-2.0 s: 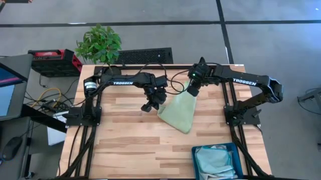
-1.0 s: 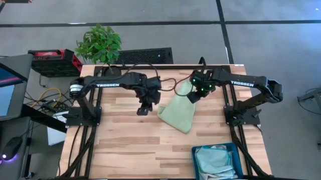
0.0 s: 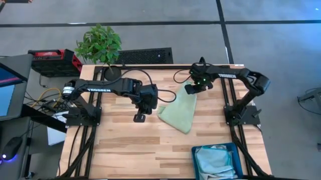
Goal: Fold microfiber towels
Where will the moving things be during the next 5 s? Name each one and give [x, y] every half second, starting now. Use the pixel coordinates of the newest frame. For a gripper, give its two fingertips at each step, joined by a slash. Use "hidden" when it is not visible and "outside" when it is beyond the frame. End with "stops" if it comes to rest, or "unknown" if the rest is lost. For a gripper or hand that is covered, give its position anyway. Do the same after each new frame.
light green microfiber towel: [181, 110] [181, 110] [181, 110] [196, 92] [197, 90] [194, 91] [190, 92] [189, 94] [188, 96] stops
robot's right gripper: [192, 94]/[196, 93] [190, 93]/[194, 92] [193, 94]/[193, 94] [206, 72]/[206, 72] [201, 69]/[201, 69] [183, 98]/[183, 98] [176, 110]/[176, 109] [174, 116]/[175, 113] [182, 105]/[186, 101] [184, 103]/[188, 100] [186, 103]/[190, 101]

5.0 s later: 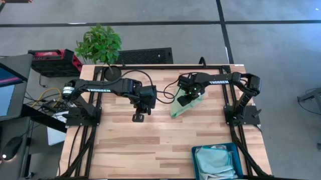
robot's right gripper: [186, 103]/[190, 101] [179, 106]/[183, 103] [168, 103]/[171, 101] [176, 86]/[179, 84] [181, 91]/[184, 89] [182, 91]/[185, 89] [183, 96]/[186, 94] [184, 102]/[187, 100] [188, 106]/[190, 104] [192, 112]/[194, 109] [190, 113]/[190, 108]

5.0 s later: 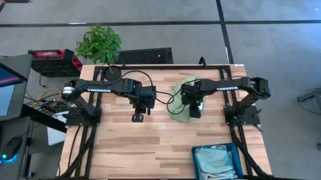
robot's left gripper: [145, 112]/[145, 113] [145, 112]/[145, 113] [149, 110]/[149, 111] [151, 98]/[151, 99] [167, 96]/[167, 101] [182, 101]/[180, 105] [184, 103]/[183, 107] [184, 103]/[183, 107] [183, 103]/[183, 104] [175, 100]/[175, 100] [171, 102]/[171, 102]
robot's right gripper: [190, 113]/[190, 108] [191, 115]/[190, 111] [195, 120]/[194, 118] [196, 122]/[196, 122] [194, 121]/[194, 120] stops

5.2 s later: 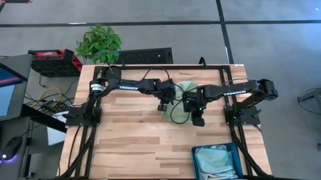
light green microfiber towel: [182, 101] [181, 100] [182, 97] [179, 89] [175, 86] [170, 74] [173, 80] [173, 92] [174, 104] [175, 109] [175, 108]
robot's left gripper: [171, 100]/[170, 101] [168, 101]/[168, 102] [167, 89]/[167, 89] [159, 75]/[159, 75] [156, 66]/[156, 66] [145, 42]/[145, 43] [146, 69]/[146, 69] [147, 104]/[147, 104] [148, 126]/[148, 126] [147, 116]/[147, 116] [148, 108]/[148, 108]
robot's right gripper: [192, 121]/[192, 120] [192, 120]/[192, 119] [199, 109]/[199, 108] [202, 89]/[202, 89] [199, 74]/[199, 74] [204, 50]/[205, 50] [203, 69]/[203, 69] [203, 100]/[203, 100] [203, 122]/[203, 122] [200, 111]/[200, 111] [197, 105]/[198, 104]

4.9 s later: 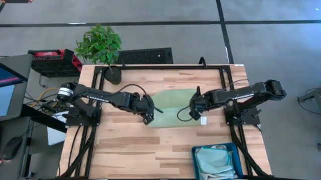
light green microfiber towel: [175, 109] [175, 107] [175, 105] [175, 105] [175, 105] [175, 105] [179, 104] [186, 103] [190, 102] stops
robot's left gripper: [148, 110]/[148, 110] [147, 102]/[147, 102] [147, 97]/[149, 99] [151, 114]/[151, 119] [153, 116]/[153, 121] [151, 115]/[151, 120] [153, 114]/[153, 115] [173, 105]/[173, 105] [193, 100]/[193, 100] [196, 101]/[196, 101] [196, 98]/[196, 103]
robot's right gripper: [197, 107]/[198, 106] [195, 96]/[196, 95] [196, 92]/[198, 91] [192, 96]/[195, 94] [188, 102]/[190, 99] [187, 104]/[188, 101] [189, 102]/[191, 98] [195, 96]/[197, 93] [198, 94]/[200, 92] stops

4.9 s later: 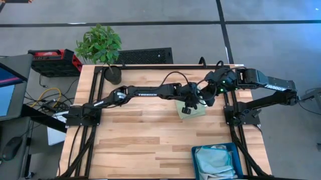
light green microfiber towel: [190, 102] [190, 102] [190, 102] [190, 102] [190, 102] [193, 107] [198, 116] [204, 125] [209, 138] [215, 154] [215, 156]
robot's left gripper: [197, 98]/[196, 103] [186, 100]/[185, 105] [168, 97]/[169, 103] [154, 107]/[156, 112] [152, 110]/[154, 115] [152, 110]/[153, 116] [151, 110]/[153, 116] [151, 111]/[153, 116] [151, 111]/[153, 116] [151, 111]/[153, 116] [151, 113]/[153, 119]
robot's right gripper: [198, 95]/[200, 92] [207, 104]/[208, 100] [203, 113]/[203, 107] [195, 120]/[194, 112] [190, 119]/[190, 111] [191, 119]/[190, 111] [191, 116]/[191, 115] [203, 125]/[203, 125] [221, 147]/[221, 147] [223, 173]/[223, 172] [220, 179]/[220, 178]

